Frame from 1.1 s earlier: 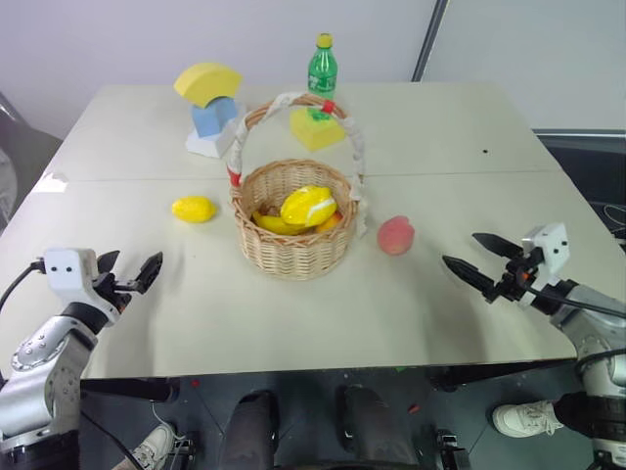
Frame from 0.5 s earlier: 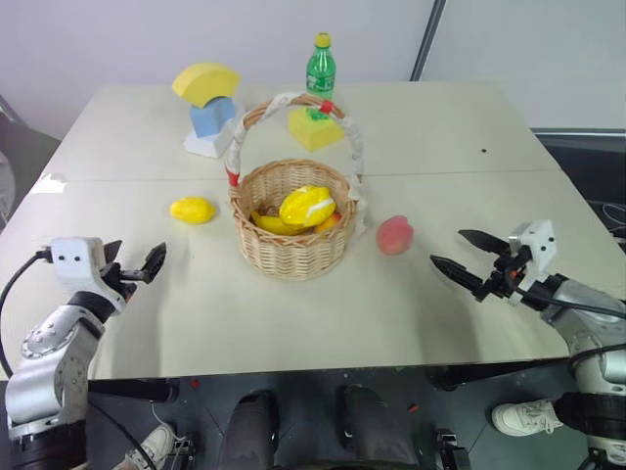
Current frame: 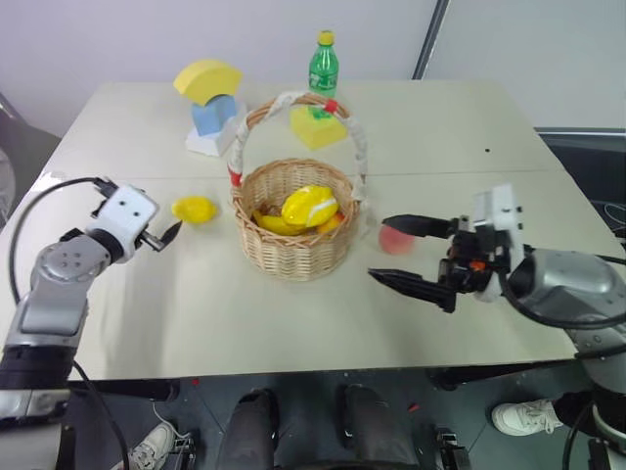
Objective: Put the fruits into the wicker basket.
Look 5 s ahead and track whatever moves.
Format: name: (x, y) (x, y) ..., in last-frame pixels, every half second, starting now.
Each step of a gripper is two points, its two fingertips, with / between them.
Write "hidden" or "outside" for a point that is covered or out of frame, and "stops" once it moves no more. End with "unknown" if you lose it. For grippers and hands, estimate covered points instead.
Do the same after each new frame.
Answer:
yellow lemon: (194, 209) (198, 198) (202, 185) (248, 183) (289, 207) (313, 221) (313, 221) (313, 221) (318, 218) (344, 202) (418, 184)
pink peach: (396, 235) (396, 235) (396, 235) (397, 235) (401, 236) (399, 233) (368, 215) (299, 186) (277, 193) (320, 180) (407, 164)
wicker basket: (297, 204) (297, 204) (297, 204) (297, 204) (297, 204) (297, 204) (297, 204) (297, 204) (304, 200) (335, 180) (416, 162)
yellow starfruit: (308, 206) (308, 206) (308, 206) (308, 206) (308, 206) (308, 206) (308, 206) (308, 206) (313, 203) (340, 187) (417, 172)
yellow banana: (280, 224) (280, 224) (280, 224) (280, 224) (280, 224) (280, 224) (280, 224) (280, 224) (285, 221) (312, 203) (368, 182)
left gripper: (149, 207)/(182, 221) (173, 194)/(204, 211) (186, 176)/(217, 196) (234, 170)/(265, 197) (270, 200)/(295, 235) (287, 217)/(309, 257) (261, 203)/(288, 239) (250, 210)/(280, 244) (263, 208)/(293, 243) (275, 205)/(303, 241) (292, 200)/(319, 237)
right gripper: (381, 221)/(367, 271) (363, 227)/(349, 281) (363, 224)/(347, 278) (372, 222)/(354, 270) (391, 224)/(371, 252) (400, 222)/(380, 241) (373, 201)/(350, 231) (325, 171)/(297, 203) (371, 168)/(346, 202) (398, 155)/(382, 169) (478, 146)/(468, 148)

